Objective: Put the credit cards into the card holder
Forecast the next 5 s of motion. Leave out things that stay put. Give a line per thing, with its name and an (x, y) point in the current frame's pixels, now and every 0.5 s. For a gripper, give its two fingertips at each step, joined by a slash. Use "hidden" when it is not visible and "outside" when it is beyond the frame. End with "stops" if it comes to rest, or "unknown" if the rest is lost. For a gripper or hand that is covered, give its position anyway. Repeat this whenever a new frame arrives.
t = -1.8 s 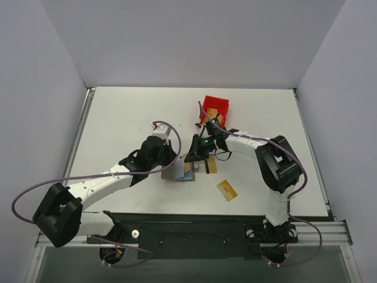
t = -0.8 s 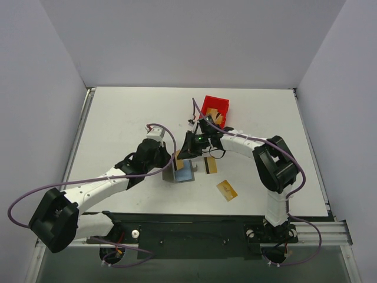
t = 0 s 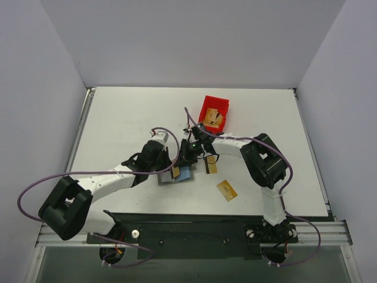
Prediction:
gold credit card with black stripe: (175, 170) (182, 164) (192, 165) (197, 168) stops
robot's left gripper: (171, 163)/(171, 163) (171, 168)/(171, 168) (172, 168)/(172, 168) (178, 165)/(178, 165) (184, 168)/(184, 168) (187, 170)/(187, 170) (188, 170)/(188, 170) (187, 170)/(187, 170) (182, 170)/(182, 170) (179, 172)/(179, 172) (178, 172)/(178, 172)
robot's right gripper: (174, 166)/(174, 166) (180, 165)/(180, 165) (192, 164)/(192, 164) (197, 167)/(197, 167) stops

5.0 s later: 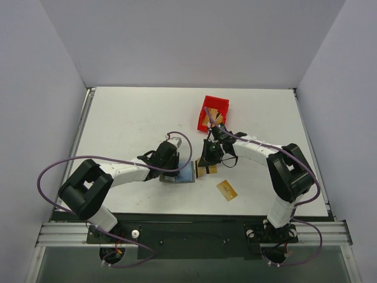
gold credit card with black stripe: (199, 168) (195, 163) (194, 159) (195, 160) (195, 160) (195, 160) (194, 161) (193, 162) (190, 164) (189, 167) (188, 168)
robot's right gripper: (199, 165)/(199, 165) (194, 157)/(194, 157) (194, 158)/(194, 158) (194, 158)/(194, 158) (195, 158)/(195, 158) (194, 158)/(194, 158) (194, 160)/(194, 160) (193, 160)/(193, 160) (190, 161)/(190, 161) (187, 164)/(187, 164) (187, 168)/(187, 168)

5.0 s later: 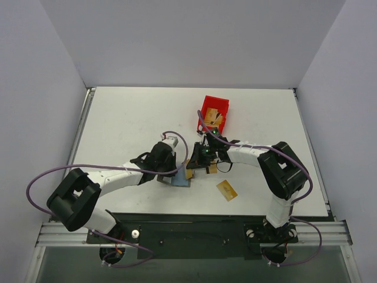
gold credit card with black stripe: (188, 169) (187, 168) (182, 167) (175, 166) (174, 166) (174, 166) (176, 165) (177, 163) (178, 165) (177, 172) (177, 174)
robot's left gripper: (177, 171)/(177, 171) (176, 163)/(176, 163) (173, 159)/(173, 159) (170, 158)/(170, 158) (170, 159)/(170, 159) (169, 171)/(169, 171) (168, 172)/(168, 172) (167, 172)/(167, 172) stops
robot's right gripper: (187, 168)/(187, 168) (185, 167)/(185, 167) (181, 166)/(181, 166) (174, 164)/(174, 164) (172, 164)/(172, 164) (172, 164)/(172, 164) (179, 165)/(179, 165) (180, 166)/(180, 166) (175, 159)/(175, 159) (177, 171)/(177, 171) (176, 172)/(176, 172)

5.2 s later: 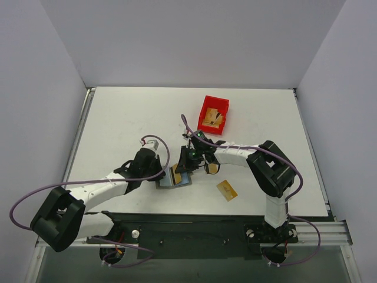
gold credit card with black stripe: (176, 174) (176, 174) (176, 174) (175, 174) (174, 174) (173, 175) (172, 175) (170, 175) (168, 175) stops
robot's left gripper: (164, 173)/(164, 173) (159, 181)/(159, 181) (158, 182)/(158, 182) (158, 182)/(158, 182) (158, 182)/(158, 182) (158, 182)/(158, 182) (158, 182)/(158, 182) (158, 181)/(158, 181) (157, 181)/(157, 181) (150, 178)/(155, 177) (149, 182)/(151, 181)
robot's right gripper: (176, 172)/(176, 172) (176, 172)/(176, 172) (176, 172)/(176, 172) (175, 172)/(175, 172) (173, 173)/(173, 173) (173, 173)/(173, 173) (172, 174)/(172, 174) (170, 173)/(170, 173) (167, 174)/(167, 174) stops

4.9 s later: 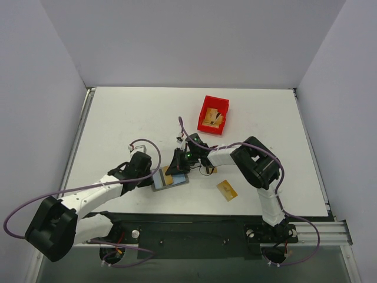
grey card holder with blue sleeves: (170, 177) (171, 176) (173, 174) (174, 173) (176, 173) (182, 175) (185, 174) stops
gold credit card with black stripe: (167, 176) (167, 175) (168, 173) (169, 173) (171, 173) (177, 174) (181, 175) stops
robot's left gripper: (148, 181)/(152, 180) (152, 181)/(153, 180) (154, 178)/(155, 178) (155, 177)/(156, 177) (158, 177)/(158, 176) (160, 177)/(160, 177) (161, 176)/(161, 176) (161, 176)/(162, 176) (166, 168)/(166, 168) (176, 175)/(177, 175) (172, 180)/(172, 180)
robot's right gripper: (166, 175)/(166, 175) (167, 174)/(167, 174) (168, 172)/(168, 172) (167, 171)/(167, 171) (170, 171)/(172, 172) (177, 173)/(180, 173) (181, 171)/(185, 171) (187, 166)/(188, 166) (188, 168)/(188, 168) (189, 168)/(189, 168) (187, 171)/(187, 171)

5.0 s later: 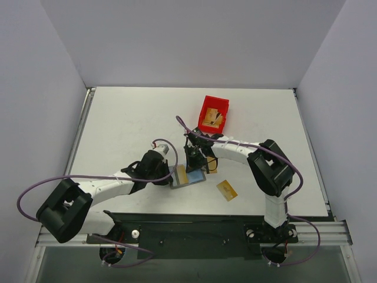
robot's left gripper: (172, 180)/(173, 180) (171, 181)/(172, 181) (170, 180)/(170, 180) (170, 180)/(170, 180) (170, 181)/(170, 181) (170, 181)/(170, 181) (169, 181)/(169, 181) (170, 166)/(171, 166) (165, 163)/(174, 163) (156, 159)/(173, 158) (153, 155)/(169, 152)
robot's right gripper: (187, 171)/(187, 171) (186, 172)/(186, 172) (186, 172)/(186, 172) (184, 173)/(184, 173) (182, 174)/(182, 174) (182, 174)/(182, 174) (193, 159)/(196, 159) (209, 159)/(213, 159) (213, 164)/(217, 164) (229, 180)/(233, 180) (228, 185)/(231, 185)

